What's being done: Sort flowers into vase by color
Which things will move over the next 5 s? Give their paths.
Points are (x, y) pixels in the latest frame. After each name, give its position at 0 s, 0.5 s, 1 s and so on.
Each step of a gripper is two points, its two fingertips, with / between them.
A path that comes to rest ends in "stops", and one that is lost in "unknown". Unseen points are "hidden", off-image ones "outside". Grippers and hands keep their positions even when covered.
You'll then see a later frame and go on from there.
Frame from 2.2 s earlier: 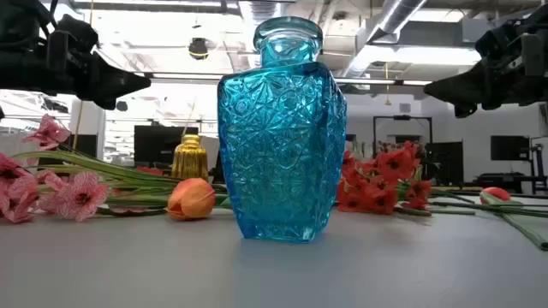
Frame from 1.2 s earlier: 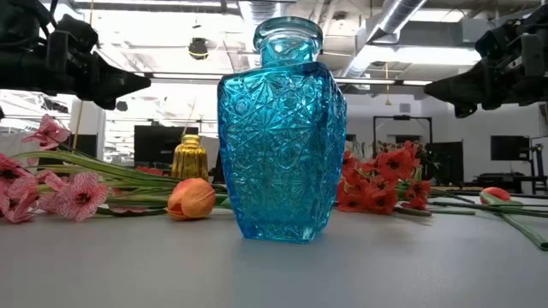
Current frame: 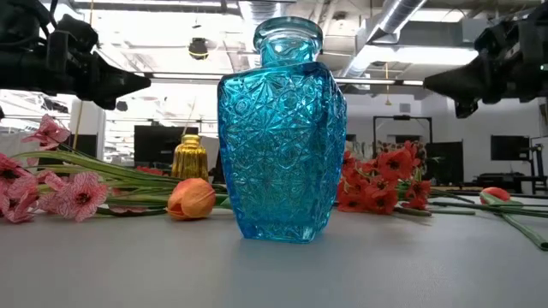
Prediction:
red poppy bunch: (392, 182) (392, 182) (392, 182) (392, 182) (396, 184) (389, 184) (364, 153) (318, 94) (286, 43) (277, 36) (274, 40)
small pink flower bunch: (407, 197) (407, 197) (407, 197) (407, 197) (407, 197) (403, 197) (394, 196) (390, 195) stops
robot's right gripper: (424, 80)/(422, 83) (426, 52)/(417, 70) (409, 94)/(400, 104) (409, 153)/(391, 152) (424, 193)/(400, 187) (422, 205)/(407, 202) (383, 168)/(382, 168) (335, 109)/(334, 109) (285, 54)/(286, 54) (271, 51)/(272, 51) (271, 53)/(272, 54)

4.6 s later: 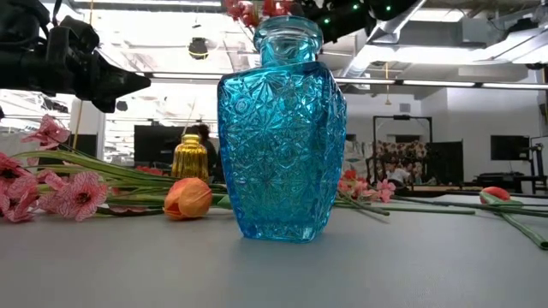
red poppy bunch: (276, 36) (274, 41) (276, 62) (278, 82) hidden hidden hidden hidden hidden hidden hidden
robot's left gripper: (149, 86)/(149, 86) (149, 86)/(149, 86) (149, 86)/(149, 86) (149, 86)/(149, 86) (151, 87)/(151, 86) (151, 89)/(151, 85) (150, 77)/(150, 72) (148, 92)/(152, 88) (140, 127)/(146, 125) (135, 152)/(143, 152) (122, 166)/(139, 167)
robot's right gripper: (270, 51)/(270, 51) (274, 62)/(274, 63) (278, 85)/(280, 86) (279, 87)/(283, 90) (288, 102)/(291, 104) (298, 105)/(302, 107) (322, 105)/(325, 107) (334, 108)/(335, 110) (352, 113)/(353, 114) (362, 111)/(363, 113) (358, 106)/(359, 109)

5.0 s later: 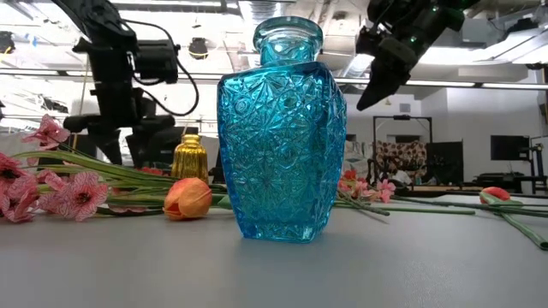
small red flower bunch: (147, 177) (151, 178) (154, 177) (167, 144) (181, 111) (202, 83) (229, 58) (255, 40) (271, 48) (277, 53) (281, 68)
robot's left gripper: (122, 166)/(139, 167) (128, 188)/(145, 190) (131, 192)/(146, 193) (137, 192)/(138, 192) (163, 144)/(163, 144) (204, 64)/(204, 64) (244, 40)/(244, 40) (267, 60)/(267, 60) (276, 57)/(276, 57) (279, 67)/(279, 67) (280, 80)/(280, 80)

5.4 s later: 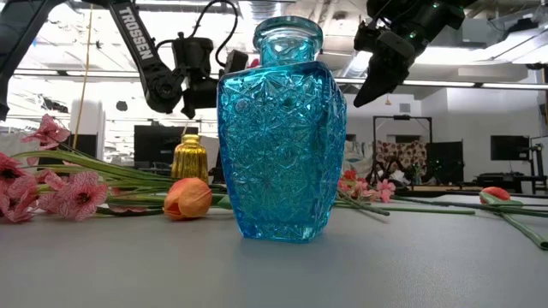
small red flower bunch: (283, 82) (289, 86) (296, 87) stops
small pink flower bunch: (390, 195) (390, 195) (390, 195) (390, 195) (389, 195) (388, 196) (388, 196) (368, 196) (353, 166) (323, 70) hidden
orange tulip: (224, 200) (224, 200) (224, 200) (224, 200) (225, 200) (225, 200) (225, 200) (281, 200) stops
robot's left gripper: (278, 91)/(284, 89) (259, 96)/(267, 96) (219, 76)/(222, 76) (193, 70)/(195, 68) (191, 73)/(193, 71) (190, 73)/(193, 71) (191, 73)/(193, 70) (188, 76)/(190, 73) (185, 80)/(187, 77) (192, 71)/(192, 64) (226, 36)/(224, 23)
robot's right gripper: (355, 103)/(356, 105) (355, 103)/(356, 105) (355, 101)/(357, 108) (348, 102)/(359, 117) (335, 157)/(357, 166) (328, 196)/(352, 202) (334, 201)/(350, 204) (341, 202)/(342, 203) (333, 165)/(334, 166) (313, 69)/(314, 71) outside

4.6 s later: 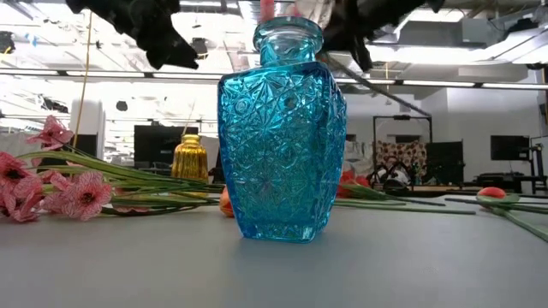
small pink flower bunch: (317, 50) hidden hidden hidden hidden hidden hidden hidden (193, 10) (196, 21) (199, 32)
robot's left gripper: (196, 65)/(195, 57) (237, 26)/(234, 12) (278, 1)/outside (296, 5)/outside (317, 7)/outside outside outside outside (204, 19)/(204, 19) (199, 43)/(199, 43) (207, 67)/(207, 67)
robot's right gripper: (306, 46)/(307, 48) outside outside outside outside outside outside outside outside/(300, 6) (291, 10)/(294, 25) (289, 20)/(293, 34)

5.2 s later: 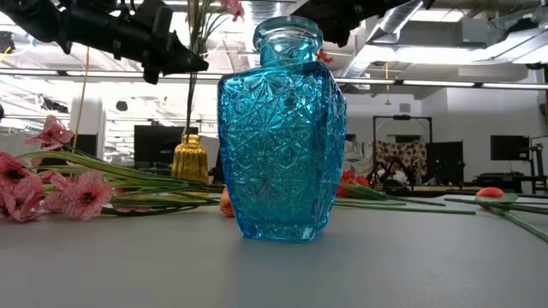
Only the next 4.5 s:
small pink flower bunch: (200, 36) (194, 48) (176, 51) (159, 54) (150, 56) (147, 56) stops
robot's left gripper: (206, 66)/(206, 66) (194, 81)/(197, 78) (169, 67)/(172, 63) (150, 79)/(150, 76) (141, 88)/(138, 83) (135, 77)/(127, 64) (109, 93)/(100, 75) (103, 80)/(90, 58) (115, 79)/(99, 57) (123, 89)/(108, 69)
robot's right gripper: (290, 21)/(293, 35) (290, 22)/(293, 36) (291, 23)/(294, 37) (292, 27)/(294, 41) (273, 93)/(274, 101) (274, 129)/(272, 134) (273, 126)/(272, 131) (273, 126)/(272, 132) (274, 124)/(271, 131) (268, 161)/(265, 165)

